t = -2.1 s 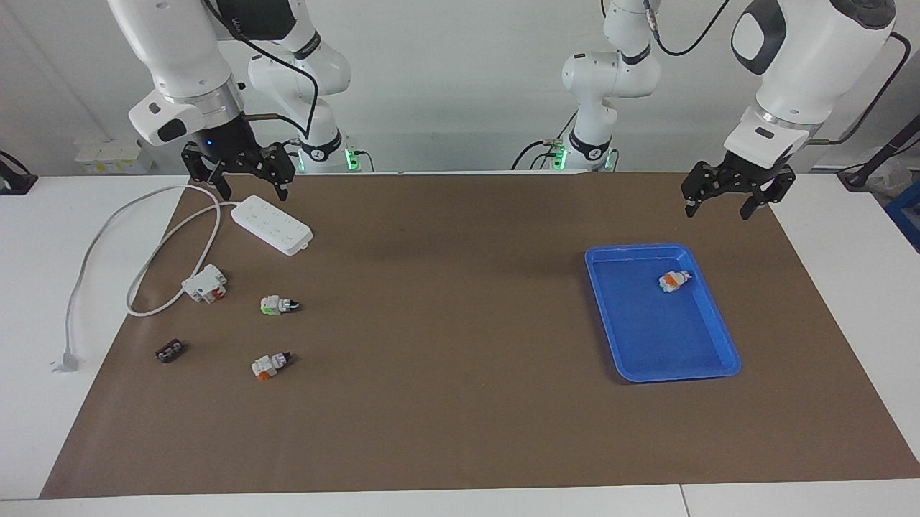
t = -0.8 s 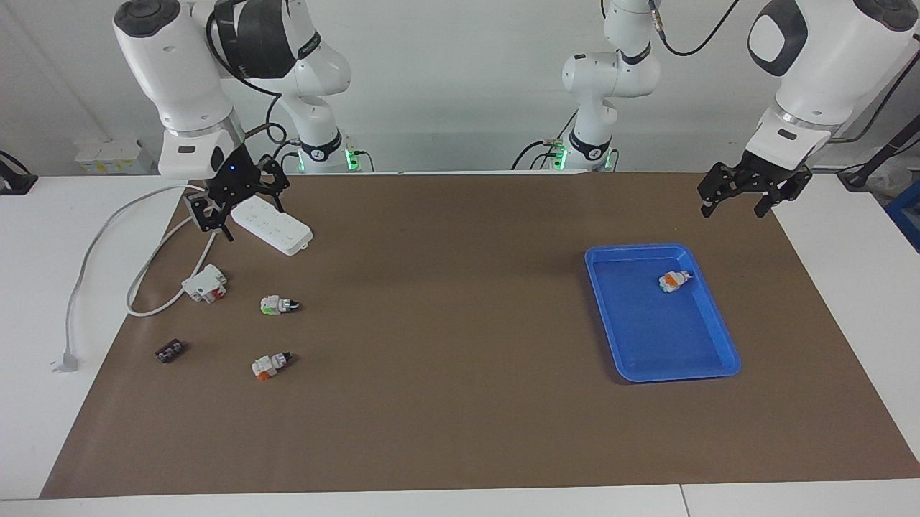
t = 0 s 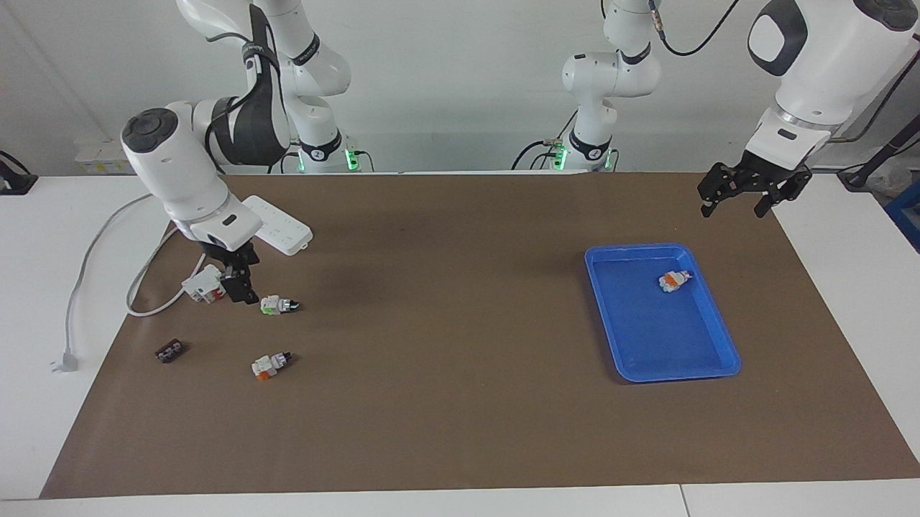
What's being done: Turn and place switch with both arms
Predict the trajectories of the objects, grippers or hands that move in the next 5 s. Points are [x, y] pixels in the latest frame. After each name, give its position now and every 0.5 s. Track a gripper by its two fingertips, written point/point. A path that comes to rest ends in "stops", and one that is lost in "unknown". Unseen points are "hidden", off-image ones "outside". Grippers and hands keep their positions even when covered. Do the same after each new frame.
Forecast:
white and orange rotary switch: [270, 365] [270, 365] [270, 365] [270, 365] [270, 365] [270, 363] [272, 358] [308, 334] [366, 288] [401, 249] [429, 220]
robot's left gripper: [707, 213]/[757, 212] [707, 213]/[757, 212] [707, 213]/[757, 212] [707, 213]/[757, 212] [707, 213]/[757, 212] [707, 213]/[757, 212] [707, 213]/[757, 212] [707, 213]/[757, 212] [707, 213]/[757, 212] [696, 206]/[746, 207] [637, 200]/[683, 210]
robot's right gripper: [254, 301]/[254, 265] [253, 344]/[242, 309] [260, 370]/[246, 337] [264, 381]/[251, 349] [273, 383]/[262, 355] [269, 381]/[261, 358] [266, 377]/[263, 365] [302, 351]/[300, 338] [361, 304]/[360, 290] [402, 256]/[400, 243] [427, 236]/[424, 224]

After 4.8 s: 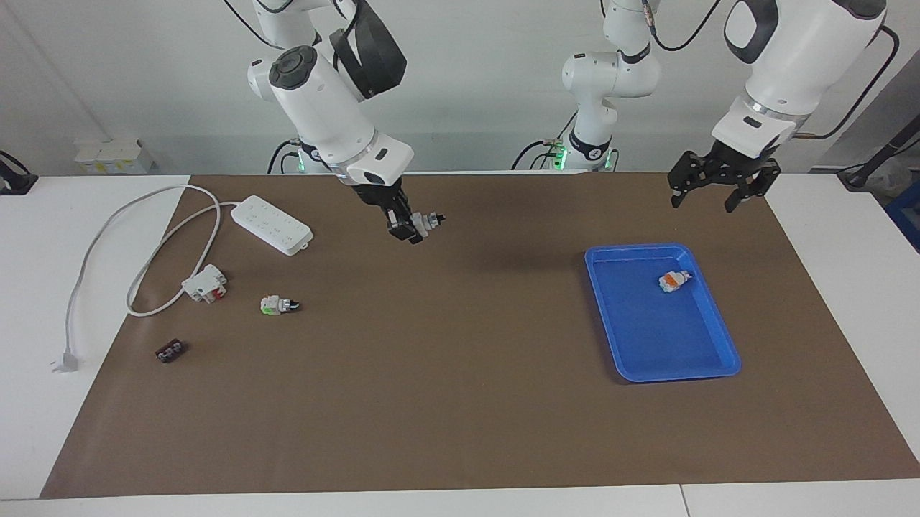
white and orange rotary switch: [423, 223] [435, 217] [441, 216] stops
robot's left gripper: [678, 204]/[729, 207] [601, 204]/[644, 219] [519, 200]/[556, 220] [485, 190]/[514, 211] [456, 192]/[478, 212] [451, 195]/[470, 214] [452, 197]/[467, 215] [448, 204]/[459, 219] [448, 203]/[460, 219] [451, 200]/[464, 217] [456, 198]/[469, 217]
robot's right gripper: [416, 241]/[413, 229] [430, 236]/[427, 224] stops

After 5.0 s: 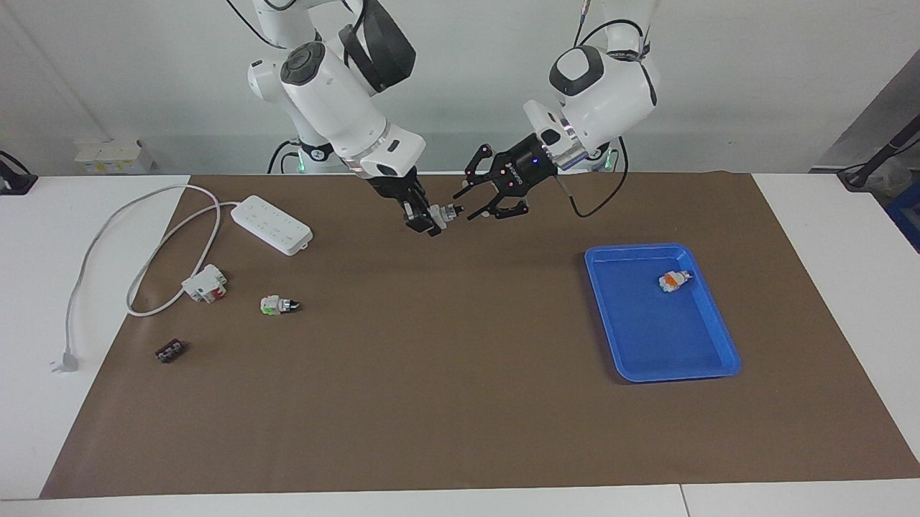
robot's left gripper: [456, 198]/[469, 217] [453, 197]/[465, 215] [450, 196]/[461, 213] [450, 196]/[460, 212] [447, 198]/[458, 213] [450, 202]/[456, 211] [450, 204]/[453, 208] stops

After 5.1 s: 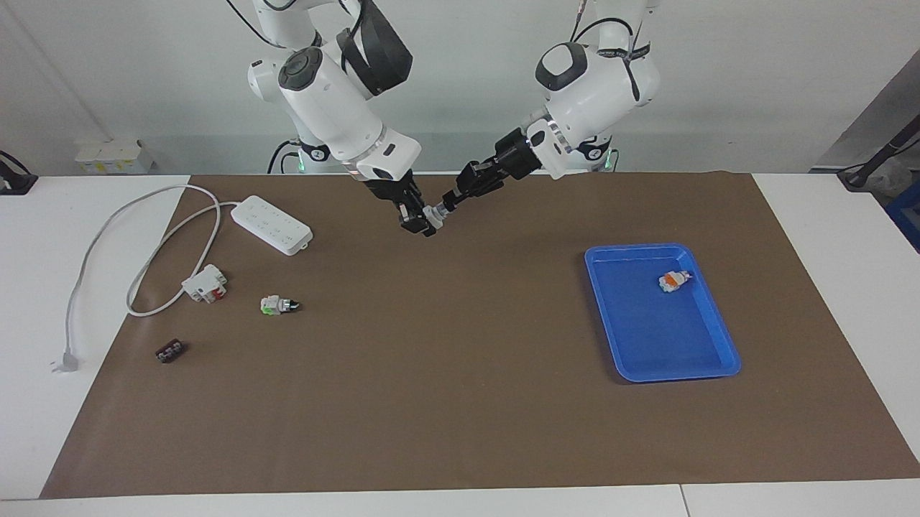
white and orange rotary switch: [437, 214] [437, 214] [437, 216] [438, 218] [447, 231] [470, 239] [521, 248] [584, 260] [618, 284] [621, 300] [621, 300]
robot's left gripper: [446, 202]/[448, 203] [447, 204]/[448, 203] [447, 206]/[448, 204] [448, 207]/[448, 205] [457, 217]/[457, 216] [469, 222]/[471, 221] [532, 235]/[536, 234] [610, 251]/[614, 250] [639, 257]/[649, 256] [642, 245]/[680, 244] [661, 207]/[707, 205]
robot's right gripper: [431, 234]/[428, 222] [431, 235]/[429, 223] [431, 236]/[429, 224] [431, 237]/[429, 225] [431, 241]/[425, 210] [409, 236]/[405, 203] [310, 246]/[325, 210] [252, 251]/[292, 218] [239, 245]/[292, 221] [228, 237]/[282, 220] [230, 230]/[285, 217]

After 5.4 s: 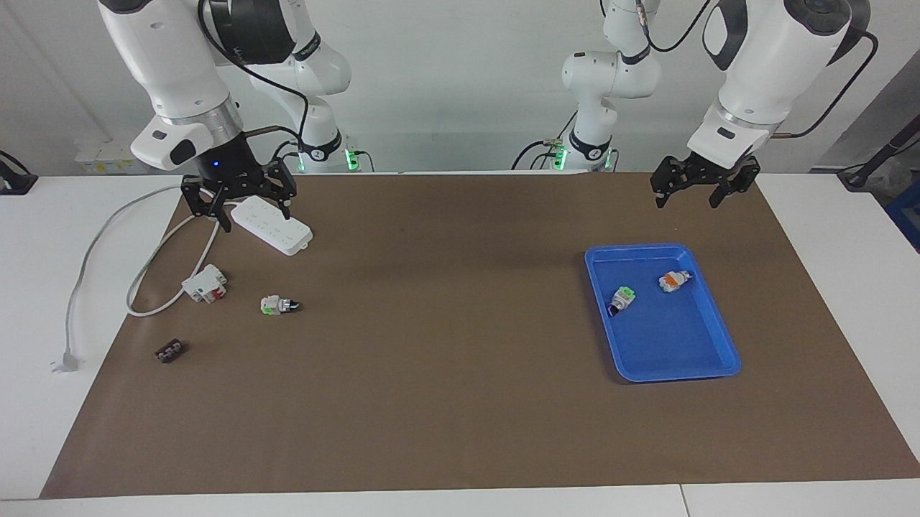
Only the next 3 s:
robot's left gripper: [661, 204]/[711, 203] [658, 222]/[708, 223] [651, 220]/[700, 225] [653, 221]/[701, 226] [655, 221]/[704, 226] [664, 223]/[713, 226] [681, 224]/[730, 225]
robot's right gripper: [231, 228]/[285, 217] [235, 222]/[288, 213] [234, 216]/[287, 212] [230, 207]/[283, 204] [226, 203]/[279, 201] stops

